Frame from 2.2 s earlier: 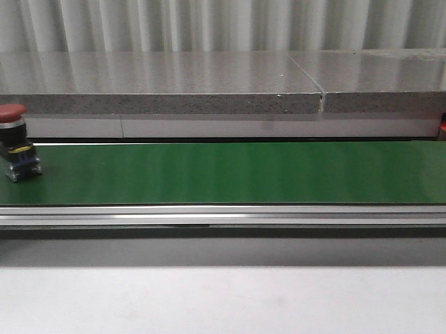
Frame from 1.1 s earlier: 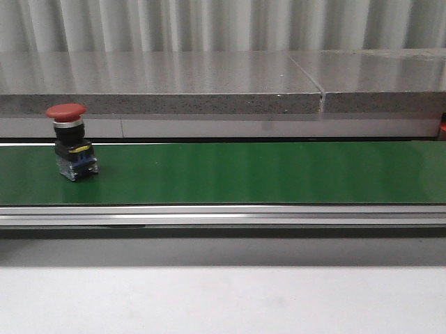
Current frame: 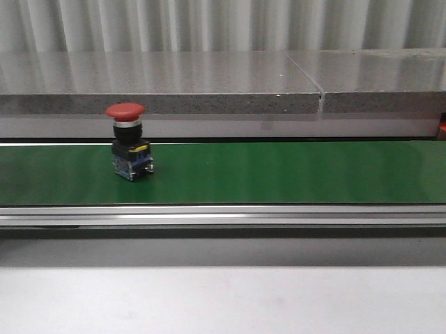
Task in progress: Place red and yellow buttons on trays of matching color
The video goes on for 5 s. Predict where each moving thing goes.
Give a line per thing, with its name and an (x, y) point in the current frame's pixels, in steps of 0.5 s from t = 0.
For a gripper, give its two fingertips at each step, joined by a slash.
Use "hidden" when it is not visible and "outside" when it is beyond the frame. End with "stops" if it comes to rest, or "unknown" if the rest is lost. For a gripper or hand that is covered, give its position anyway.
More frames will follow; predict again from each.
red mushroom push button: (130, 142) (157, 141) (184, 141) (211, 141) (239, 141) (265, 140) (292, 140) (318, 140) (345, 140) hidden hidden
yellow mushroom push button: hidden hidden hidden hidden (10, 144) (31, 143) (56, 143) (82, 143) (107, 143) (133, 142) (160, 142)
robot's right gripper: outside outside outside outside outside outside outside outside (390, 105)/(440, 105) (367, 128)/(408, 125) (394, 106)/(419, 104)

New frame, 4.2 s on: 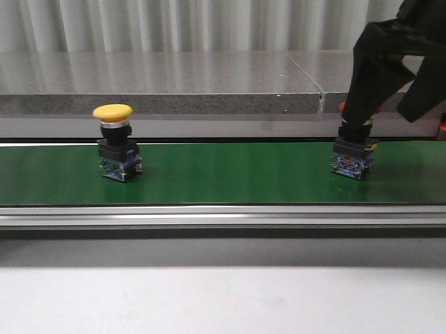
yellow mushroom push button: (117, 143) (144, 142) (171, 142) (198, 142) (225, 142) (251, 142) (276, 141) (303, 141) (331, 141) (361, 141) (387, 139)
robot's right gripper: (370, 118)/(417, 117) (380, 130)/(404, 127) outside outside outside outside outside outside outside (441, 114)/outside (396, 142)/(434, 138)

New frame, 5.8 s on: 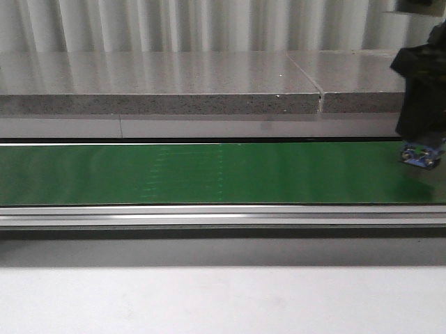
robot's right gripper: (416, 135)/(442, 135) outside outside outside outside outside outside outside outside stops

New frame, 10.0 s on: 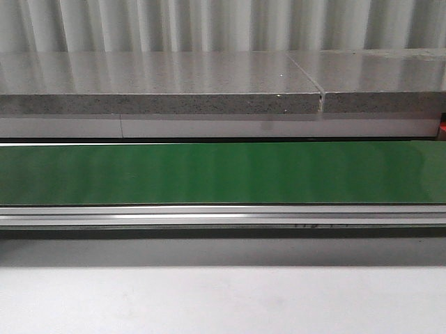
red mushroom push button: hidden hidden hidden hidden (7, 144) (31, 144) (56, 144) (84, 143) (112, 143) (139, 143) (166, 143)

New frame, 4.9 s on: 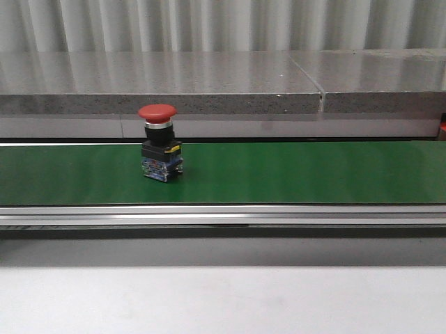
red mushroom push button: (160, 143) (187, 143) (213, 142) (238, 142) (265, 142) (292, 142) (319, 141) (346, 141) (374, 141) (398, 138) hidden
yellow mushroom push button: hidden hidden hidden hidden hidden hidden (48, 146) (64, 146) (91, 145) (119, 145) (147, 145)
robot's right gripper: outside outside outside outside outside outside outside outside (408, 126)/outside (394, 135)/(421, 133) outside

